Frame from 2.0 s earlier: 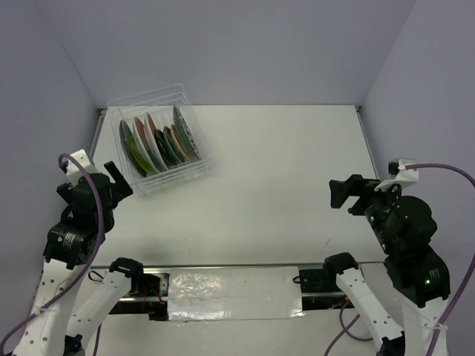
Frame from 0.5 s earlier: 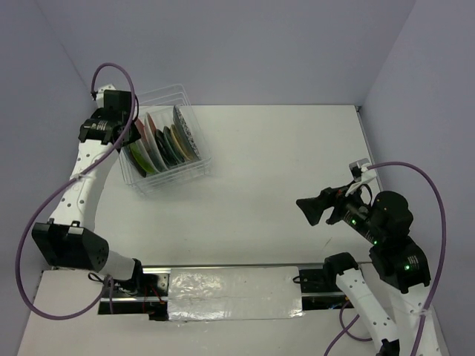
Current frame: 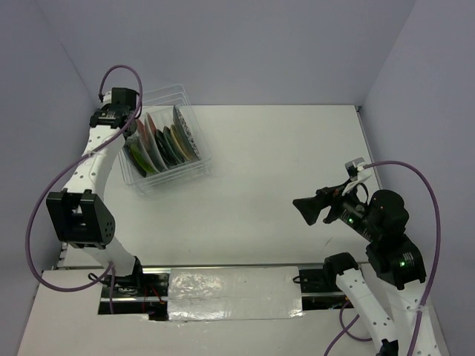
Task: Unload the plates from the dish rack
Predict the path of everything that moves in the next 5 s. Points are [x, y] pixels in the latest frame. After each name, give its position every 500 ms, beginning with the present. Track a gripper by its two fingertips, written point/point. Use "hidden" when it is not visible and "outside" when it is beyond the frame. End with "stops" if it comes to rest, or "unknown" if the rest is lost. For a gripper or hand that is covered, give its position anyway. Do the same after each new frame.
dark teal plate: [132, 148] [132, 148] [130, 147] [124, 144] [111, 132] [145, 129] [209, 153] [218, 157] [260, 152] [265, 147] [268, 142]
robot's left gripper: [123, 143]/[127, 142] [121, 143]/[124, 142] [118, 139]/[121, 138] [109, 134]/[111, 133] [82, 119]/[85, 118] [117, 127]/[119, 126] [178, 141]/[179, 140] [187, 142]/[188, 141] [151, 136]/[173, 129] [136, 154]/[162, 148] [126, 152]/[153, 143]
robot's right gripper: [294, 199]/[315, 190] [293, 199]/[314, 190] [293, 199]/[314, 190] [293, 200]/[313, 191] [291, 199]/[312, 191] [287, 191]/[304, 183] [271, 158]/[284, 154] [247, 158]/[254, 157] [282, 157]/[282, 157] [285, 154]/[286, 155] [292, 138]/[306, 153]

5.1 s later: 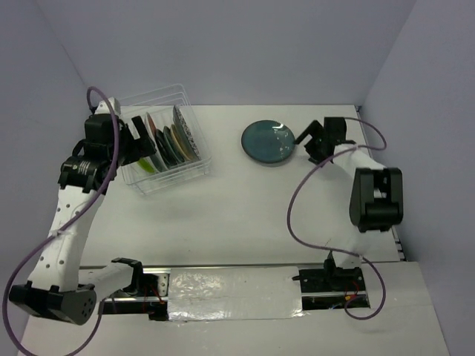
red and teal flower plate: [146, 145] [146, 145] [146, 145] [147, 145] [146, 143] [137, 138] [146, 151] [200, 171] [224, 166] [268, 148] [283, 137]
robot's left gripper: [125, 152]/[152, 143] [119, 133]/[137, 128] [133, 134]/[143, 131] [135, 139]/[137, 138] [131, 134]/[133, 134] [120, 125]/[122, 125] [114, 146]/[116, 146] [175, 167]/[176, 167] [182, 163]/[183, 163] [147, 157]/[167, 152] [138, 171]/[163, 168]
robot's right gripper: [294, 142]/[309, 158] [268, 174]/[289, 180] [258, 188]/[279, 191] [257, 189]/[278, 192] [258, 190]/[278, 192] [257, 190]/[277, 193] [250, 181]/[264, 178] [240, 165]/[259, 160] [242, 172]/[242, 172] [288, 156]/[289, 157] [297, 142]/[298, 143]

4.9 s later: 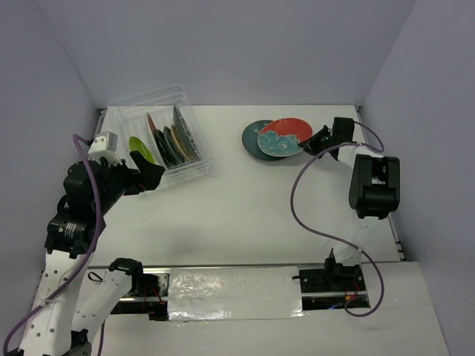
red and teal flower plate: [285, 137] [274, 135] [266, 137] stops
robot's left gripper: [139, 170]/[163, 167] [139, 172]/[163, 168] [140, 174]/[164, 171] [140, 176]/[164, 173] [144, 182]/[168, 179] [144, 182]/[168, 179] [145, 185]/[169, 182] [139, 168]/[163, 160] [135, 132]/[153, 126] [146, 135]/[150, 134] [145, 135]/[147, 135]
robot's right gripper: [299, 145]/[300, 146] [287, 141]/[288, 142] [277, 150]/[289, 155] [274, 139]/[287, 144] [279, 138]/[294, 145] [276, 147]/[291, 156] [271, 144]/[284, 153] [274, 156]/[289, 165] [271, 169]/[287, 171] [267, 184]/[282, 185] [266, 186]/[282, 187]

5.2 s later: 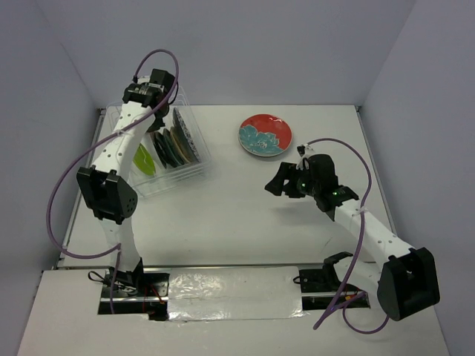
red and teal flower plate: [154, 139] [141, 132] [171, 149] [212, 171] [218, 166] [258, 157] [280, 142] [268, 130] stops
robot's left gripper: [142, 131]/[144, 130] [129, 122]/[131, 122] [135, 150]/[138, 150] [186, 167]/[187, 166] [190, 161]/[191, 161] [171, 149]/[188, 149] [150, 168]/[174, 168] [156, 181]/[179, 181] [155, 181]/[178, 182] [155, 158]/[180, 152] [166, 123]/[189, 122]
robot's right gripper: [266, 187]/[281, 188] [263, 187]/[278, 188] [246, 178]/[255, 175] [232, 167]/[246, 161] [240, 167]/[254, 161] [263, 167]/[263, 167] [295, 147]/[296, 148] [281, 134]/[284, 137] [274, 131]/[291, 143] [278, 143]/[299, 153] [277, 164]/[300, 168]

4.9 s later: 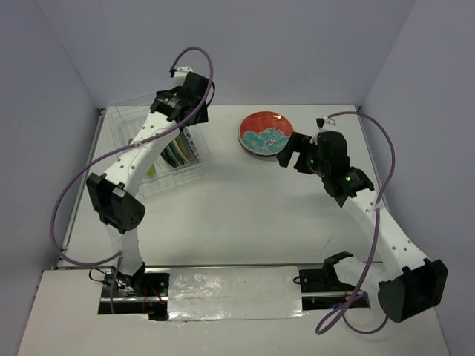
white plate with blue floral rim: [186, 135] [188, 136] [187, 136] [185, 134] [184, 127] [221, 154] [233, 162] [264, 144] [272, 135] [268, 131] [265, 130]
robot's left gripper: [167, 120]/[193, 116] [173, 126]/[183, 126] [174, 127]/[175, 127] [172, 120]/[173, 120] [159, 108]/[160, 108] [193, 148]/[194, 148] [194, 149]/[204, 148] [148, 153]/[173, 151] [148, 184]/[173, 185] stops
robot's right gripper: [278, 155]/[301, 160] [276, 176]/[297, 178] [274, 177]/[295, 179] [271, 177]/[292, 178] [266, 176]/[285, 176] [255, 162]/[271, 159] [260, 165]/[260, 165] [293, 157]/[294, 158] [287, 142]/[288, 143] [279, 127]/[286, 137] [271, 130]/[287, 140]

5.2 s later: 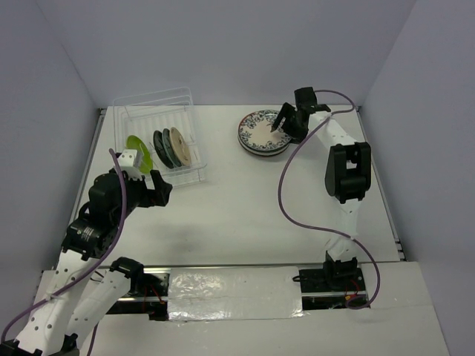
small lime green plate: [140, 154] [140, 154] [140, 154] hidden [139, 155] [139, 155] [134, 152] [146, 146] [190, 143] [208, 150] [243, 179]
robot's left gripper: [146, 183]/[171, 185] [145, 183]/[171, 185] [143, 183]/[169, 184] [137, 165]/[164, 158] [116, 150]/[130, 146] [125, 155]/[128, 154] [123, 153]/[125, 152] [108, 135]/[110, 134] [171, 151]/[172, 150] [189, 160]/[191, 159] [146, 146]/[169, 138]
robot's right gripper: [272, 132]/[289, 142] [270, 133]/[288, 141] [274, 128]/[294, 136] [261, 153]/[284, 155] [266, 186]/[286, 185] [263, 188]/[282, 187] [265, 186]/[284, 185] [258, 182]/[275, 179] [218, 162]/[236, 159] [228, 156]/[228, 156] [259, 182]/[259, 182]

